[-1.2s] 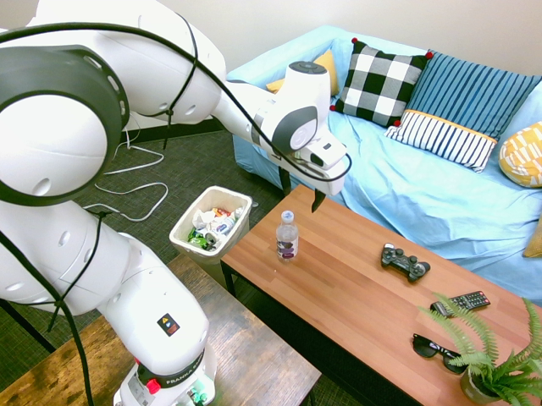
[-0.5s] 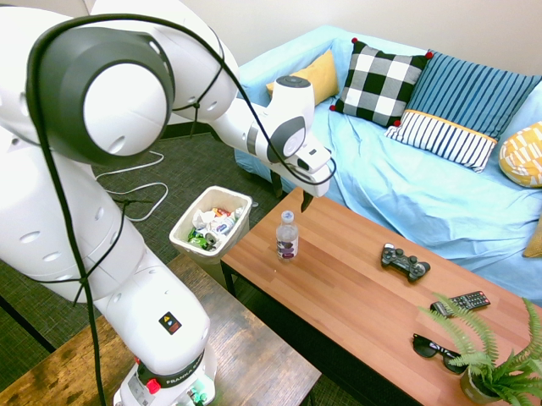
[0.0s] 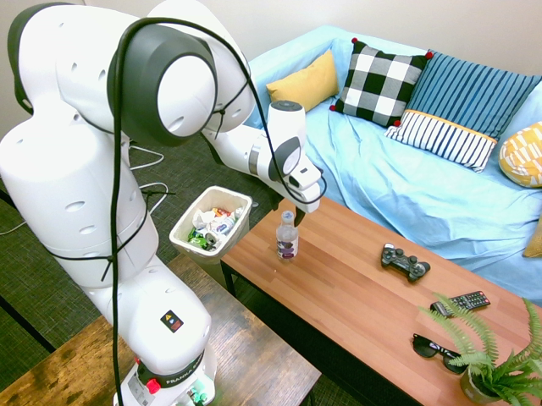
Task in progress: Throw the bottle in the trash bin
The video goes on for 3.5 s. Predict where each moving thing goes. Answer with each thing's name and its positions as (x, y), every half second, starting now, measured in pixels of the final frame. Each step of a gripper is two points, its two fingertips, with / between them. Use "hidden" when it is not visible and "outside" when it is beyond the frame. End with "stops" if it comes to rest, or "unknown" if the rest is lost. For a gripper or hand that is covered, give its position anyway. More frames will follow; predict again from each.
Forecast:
clear plastic water bottle: (287, 239) (287, 239) (287, 239) (273, 219) (259, 199) (246, 181) (233, 186) (221, 192)
gripper: (298, 225)/(279, 210) (300, 229)/(282, 214) (298, 228)/(280, 214) (294, 224)/(285, 216) (293, 211)/(287, 206) (238, 158)/(231, 155) (217, 170)/(211, 168) (218, 176)/(212, 175)

